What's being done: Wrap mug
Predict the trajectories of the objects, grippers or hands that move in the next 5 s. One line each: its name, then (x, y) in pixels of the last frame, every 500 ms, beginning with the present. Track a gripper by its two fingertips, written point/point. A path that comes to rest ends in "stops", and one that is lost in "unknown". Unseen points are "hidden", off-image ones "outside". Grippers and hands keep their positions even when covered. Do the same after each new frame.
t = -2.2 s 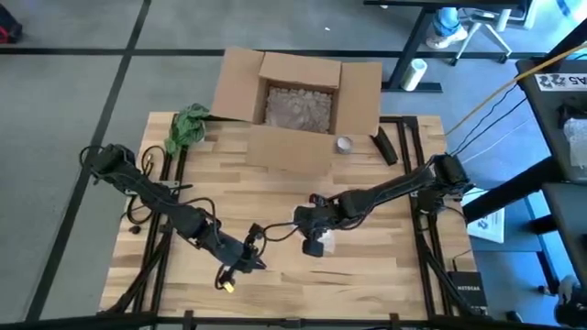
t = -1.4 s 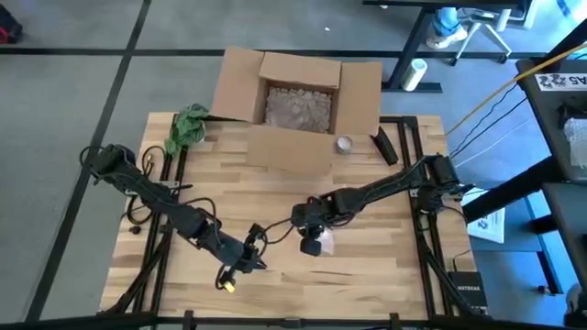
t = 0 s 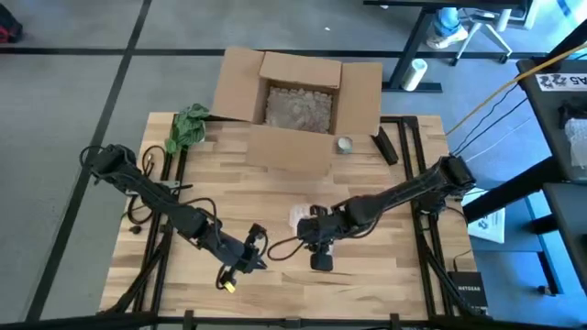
bubble-wrapped mug: (310, 229) (310, 229) (310, 229) (307, 230) (295, 220) (286, 176) (288, 121) (286, 116) (284, 113) (281, 112) (275, 112)
left gripper: (267, 266)/(266, 269) (267, 266)/(266, 269) (267, 266)/(266, 269) (253, 261)/(252, 264) (240, 260)/(239, 263) (241, 258)/(240, 261) (246, 256)/(246, 258) (249, 251)/(249, 253) stops
right gripper: (307, 225)/(310, 249) (306, 224)/(310, 247) (305, 225)/(309, 244) (302, 226)/(306, 244) (292, 216)/(295, 234) (285, 173)/(286, 191) (288, 115)/(284, 132) (289, 108)/(283, 125) (289, 105)/(281, 120) (286, 104)/(278, 119) (280, 102)/(273, 119)

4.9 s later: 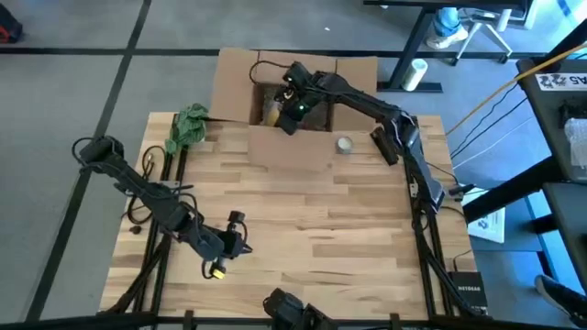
bubble-wrapped mug: (276, 111) (272, 114) (268, 118) (265, 120) stops
left gripper: (253, 248)/(252, 251) (254, 249)/(253, 252) (254, 249)/(253, 252) (254, 249)/(253, 252) (252, 244)/(252, 247) (235, 218)/(235, 221) (216, 215)/(216, 218) (203, 232)/(203, 235) (202, 242)/(201, 244) (200, 251)/(199, 254) (201, 252)/(200, 255)
right gripper: (281, 103)/(273, 118) (279, 101)/(270, 122) (277, 100)/(267, 127) (278, 103)/(270, 135) (294, 148)/(291, 178) (329, 185)/(329, 205) (349, 195)/(348, 208) (353, 199)/(351, 210) (355, 198)/(353, 209) stops

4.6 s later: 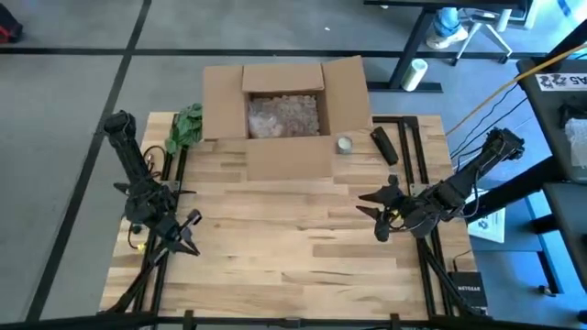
left gripper: (200, 253)/(198, 256) (202, 252)/(200, 255) (204, 251)/(202, 253) (205, 249)/(204, 252) (211, 243)/(209, 246) (215, 236)/(214, 238) (216, 233)/(215, 236) (217, 231)/(216, 233) (217, 217)/(217, 220) (217, 192)/(217, 195) (217, 167)/(218, 169)
right gripper: (358, 197)/(356, 206) (358, 200)/(356, 208) (358, 202)/(356, 209) (358, 204)/(357, 211) (360, 204)/(358, 211) (360, 204)/(358, 210) (360, 201)/(358, 207) (364, 192)/(362, 198) (374, 180)/(373, 187) (379, 173)/(377, 177) (384, 165)/(380, 167)

